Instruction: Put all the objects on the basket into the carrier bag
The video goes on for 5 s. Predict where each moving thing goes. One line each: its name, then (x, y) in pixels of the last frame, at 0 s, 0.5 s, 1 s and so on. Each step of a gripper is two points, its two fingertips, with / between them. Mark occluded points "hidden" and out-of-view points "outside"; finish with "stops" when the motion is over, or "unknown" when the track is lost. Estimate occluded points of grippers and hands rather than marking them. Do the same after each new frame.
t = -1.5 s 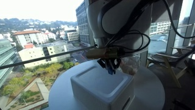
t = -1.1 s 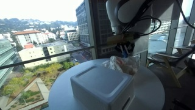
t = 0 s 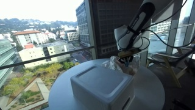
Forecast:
small blue object: (126, 62) (125, 66) (123, 67) (122, 66) (122, 66) (122, 66) hidden hidden (127, 66) hidden hidden
white and red plastic carrier bag: (123, 66) (123, 66) (123, 66) (123, 66) (123, 66) (123, 66) (123, 66) (123, 66) (123, 64) (123, 62) (123, 63)
gripper: (128, 66)/(127, 66) (126, 71)/(124, 71) (127, 68)/(122, 70) (129, 59)/(120, 62) (124, 60)/(116, 63) (122, 69)/(114, 72) (120, 72)/(116, 73) (120, 72)/(120, 72) (118, 59)/(118, 59) (119, 49)/(119, 49) (123, 58)/(121, 58)

